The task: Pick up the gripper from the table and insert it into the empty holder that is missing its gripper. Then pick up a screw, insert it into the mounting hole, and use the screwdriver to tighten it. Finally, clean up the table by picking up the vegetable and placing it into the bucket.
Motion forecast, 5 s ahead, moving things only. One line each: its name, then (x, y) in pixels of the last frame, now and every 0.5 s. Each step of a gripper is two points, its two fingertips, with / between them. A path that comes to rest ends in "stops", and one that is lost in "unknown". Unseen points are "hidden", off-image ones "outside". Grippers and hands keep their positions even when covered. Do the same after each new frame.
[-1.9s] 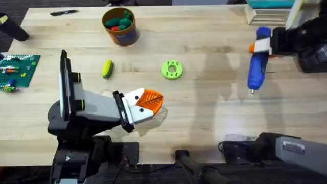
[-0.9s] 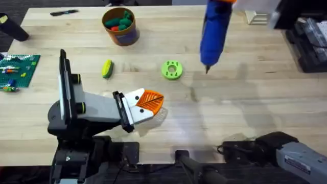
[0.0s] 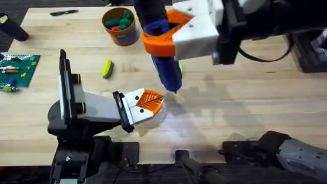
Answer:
blue electric screwdriver: (159, 41) (172, 37) (152, 39) (137, 44) (127, 49) (123, 51) (122, 52) (122, 52) (122, 53) (121, 54) (117, 43)
right gripper: (143, 40)/(147, 31) (156, 49)/(161, 39) (138, 45)/(143, 35) (125, 53)/(129, 44) (116, 62)/(121, 51) (113, 65)/(118, 54) (112, 67)/(118, 55) (112, 67)/(118, 55) (112, 68)/(117, 56) (111, 69)/(116, 57) (103, 50)/(108, 37)

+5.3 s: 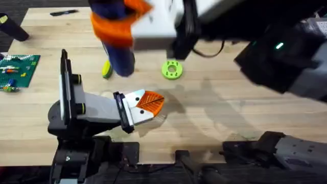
blue electric screwdriver: (112, 25) (156, 21) (185, 29) (214, 36) (211, 34) stops
left gripper: (163, 97)/(164, 99) (163, 97)/(164, 99) (162, 95)/(163, 97) (161, 92)/(162, 94) (161, 92)/(162, 94) (160, 90)/(163, 96) (155, 86)/(161, 95) (137, 71)/(144, 74) (119, 56)/(128, 54) (103, 58)/(121, 57) (93, 70)/(120, 73)
right gripper: (91, 20)/(97, 8) (137, 10)/(143, 5) (170, 25)/(174, 18) (203, 40)/(204, 31) (205, 55)/(204, 26) (202, 49)/(206, 25) (201, 39)/(211, 24) (214, 34)/(221, 22) (227, 29)/(232, 20) (232, 27)/(237, 19) (232, 27)/(237, 19)

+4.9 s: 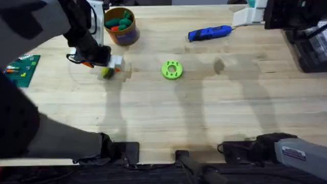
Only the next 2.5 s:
yellow and green toy corn: (108, 69) (105, 70) (96, 55) (96, 10) (109, 19) (118, 19)
left gripper: (92, 67)/(120, 72) (100, 70)/(111, 72) (92, 54)/(104, 57) (90, 7)/(103, 10) (103, 16)/(114, 18) (99, 14)/(118, 9)

